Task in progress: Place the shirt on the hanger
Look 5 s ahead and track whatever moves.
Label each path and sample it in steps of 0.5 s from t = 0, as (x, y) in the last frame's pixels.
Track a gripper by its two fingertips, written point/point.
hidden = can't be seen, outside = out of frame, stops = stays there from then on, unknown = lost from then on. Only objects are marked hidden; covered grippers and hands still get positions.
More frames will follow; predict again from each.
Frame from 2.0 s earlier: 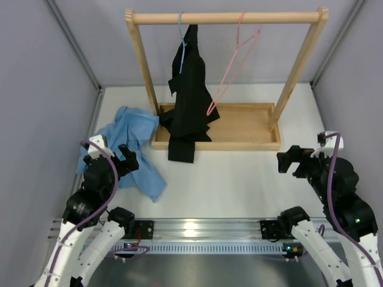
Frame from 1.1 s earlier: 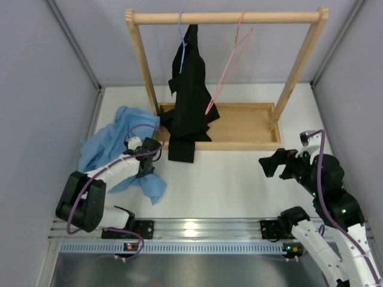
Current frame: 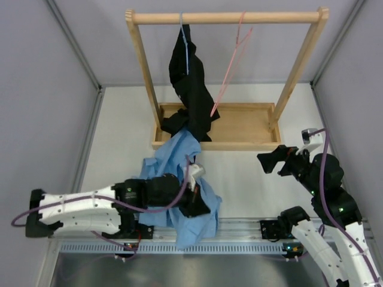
light blue shirt: (180, 193) (193, 195) (201, 197) (202, 197) (207, 195) (234, 189) (242, 194) (239, 194) (239, 193) (240, 192) (242, 195)
pink wire hanger: (233, 63) (238, 65) (237, 64) (239, 65) (239, 64) (233, 62) (238, 64) (236, 63) (240, 64) (240, 68) (243, 67)
robot's left gripper: (209, 209)/(209, 209) (235, 207)/(253, 223) (173, 171)/(193, 177) (160, 172)/(182, 177) (156, 172)/(178, 176) (167, 171)/(189, 178) (188, 171)/(209, 175) (166, 169)/(186, 168) (164, 173)/(184, 173) (166, 175)/(186, 175) (191, 169)/(212, 174)
robot's right gripper: (258, 155)/(278, 153) (253, 157)/(273, 157) (231, 154)/(245, 153) (198, 155)/(211, 151) (217, 153)/(217, 153) (265, 161)/(265, 161) (278, 164)/(297, 162) (222, 156)/(239, 149) (215, 151)/(227, 146) (230, 140)/(231, 140) (246, 152)/(247, 152)

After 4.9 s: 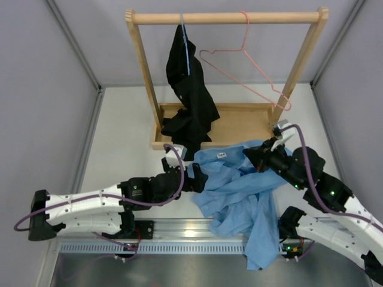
light blue shirt: (242, 194) (242, 199) (241, 193) (206, 190) (205, 200) (205, 199) (205, 199) (205, 199) (206, 198) stops
pink wire hanger: (245, 68) (231, 63) (238, 66) (238, 67) (237, 63) (240, 65) (240, 64) (238, 65) stops
robot's left gripper: (186, 171)/(207, 176) (206, 170)/(217, 172) (204, 157)/(204, 157) (197, 112)/(197, 112) (202, 166)/(202, 166) (215, 171)/(215, 171) (211, 168)/(211, 168) (209, 167)/(209, 167) (197, 159)/(218, 173) (203, 163)/(218, 171) (210, 161)/(216, 163)
robot's right gripper: (244, 150)/(244, 149) (251, 160)/(252, 160) (248, 159)/(249, 158) (237, 155)/(237, 154) (253, 173)/(258, 171) (235, 180)/(249, 165) (235, 167)/(248, 148) (223, 171)/(232, 152) (227, 154)/(228, 153) (231, 148)/(232, 148) (230, 150)/(231, 149)

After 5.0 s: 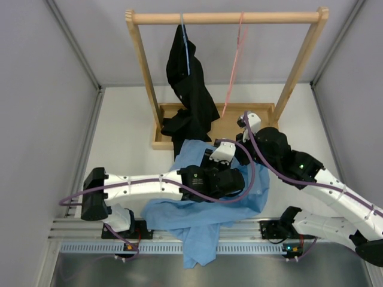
pink wire hanger: (236, 63) (234, 63) (234, 64) (234, 64) (234, 64) (235, 64) (241, 63) (251, 65) (252, 62) (254, 59) (257, 77)
robot's left gripper: (208, 160)/(218, 163) (200, 159)/(206, 160) (210, 165)/(211, 165) (202, 161)/(202, 161) (199, 168)/(199, 168) (202, 169)/(202, 169) (202, 171)/(202, 171) (203, 173)/(203, 173) (203, 174)/(203, 174) (203, 174)/(203, 174) (199, 168)/(199, 168)
robot's right gripper: (230, 150)/(231, 149) (230, 151)/(231, 150) (228, 151)/(229, 151) (221, 156)/(240, 146) (223, 104)/(248, 102) (210, 82)/(236, 82) (223, 85)/(239, 85) (249, 85)/(252, 85) (255, 85)/(256, 84) (259, 76)/(260, 76) (259, 79)/(260, 79)

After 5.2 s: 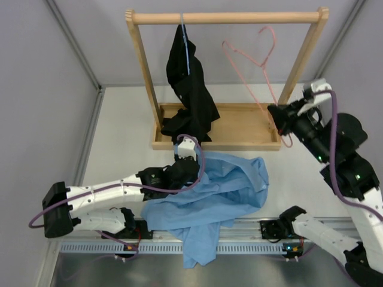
light blue shirt: (206, 197) (206, 197) (206, 197) (205, 198) (202, 199) (197, 197) (193, 193) (192, 191) (193, 191) (194, 196) (195, 203)
pink wire hanger: (258, 85) (253, 163) (255, 183) (247, 176) (229, 168) (221, 161) (219, 160) (219, 158) (223, 160) (224, 169) (224, 180)
robot's left gripper: (198, 166)/(198, 166) (195, 157)/(195, 157) (199, 158)/(199, 158) (211, 169)/(211, 169) (210, 163)/(210, 163) (216, 157)/(216, 157) (214, 154)/(214, 154) (208, 149)/(224, 164) (197, 135)/(214, 162) (202, 139)/(210, 170) (209, 148)/(212, 171)
robot's right gripper: (268, 105)/(269, 105) (275, 186)/(275, 185) (277, 202)/(277, 201) (255, 190)/(256, 190) (243, 179)/(243, 179) (237, 173)/(237, 172) (234, 174)/(234, 173) (234, 172)/(234, 171) (237, 171)/(237, 170) (238, 181)/(238, 180) (240, 189)/(240, 189)

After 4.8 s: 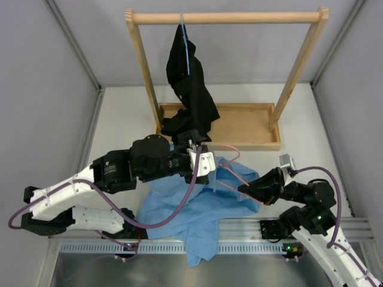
light blue shirt: (195, 202) (196, 205) (194, 206) (194, 206) (194, 192) (194, 188) (193, 187) (193, 189) (193, 191) (195, 190) (197, 186)
pink wire hanger: (224, 177) (224, 184) (223, 189) (221, 185) (212, 150) (209, 138) (208, 137) (200, 144) (200, 157) (203, 161) (198, 154)
robot's left gripper: (206, 139)/(212, 167) (214, 169)/(214, 178) (215, 178)/(214, 189) (216, 180)/(216, 181) (199, 144)/(200, 145) (200, 139)/(201, 139) (199, 140)/(199, 141) (194, 143)/(194, 144) (191, 160)/(192, 161) (193, 165)/(194, 165) (187, 156)/(187, 156)
robot's right gripper: (239, 187)/(239, 187) (241, 193)/(241, 192) (243, 197)/(242, 196) (244, 201)/(243, 188) (258, 183)/(268, 162) (236, 165)/(244, 158) (230, 156)/(232, 154) (235, 152)/(236, 151) (243, 141)/(243, 141) (249, 140)/(250, 140) (246, 130)/(247, 130)

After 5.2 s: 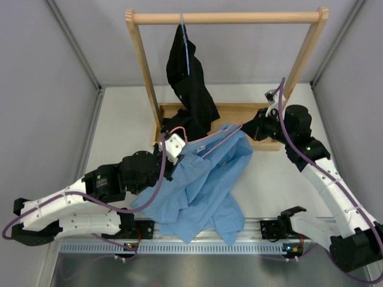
light blue shirt: (197, 184) (199, 183) (201, 182) (204, 179) (209, 182) (214, 188) (225, 205) (233, 202) (255, 186) (258, 178) (247, 171)
pink wire hanger: (194, 151) (191, 150) (194, 149) (201, 145) (215, 153) (224, 160) (251, 189) (262, 182) (287, 158) (283, 146) (281, 140)
robot's left gripper: (182, 155)/(183, 155) (178, 154)/(178, 155) (181, 154)/(182, 155) (184, 147)/(185, 147) (210, 153)/(211, 154) (213, 164)/(214, 165) (237, 187)/(237, 188) (234, 160)/(238, 189) (189, 141)/(199, 171) (199, 146)/(199, 146) (191, 144)/(192, 144)
robot's right gripper: (242, 126)/(242, 126) (239, 123)/(240, 122) (240, 121)/(241, 121) (243, 132)/(243, 132) (231, 156)/(231, 154) (259, 168)/(268, 156) (240, 179)/(239, 165) (249, 167)/(249, 166) (286, 136)/(286, 135) (283, 125)/(284, 124) (285, 122)/(286, 121)

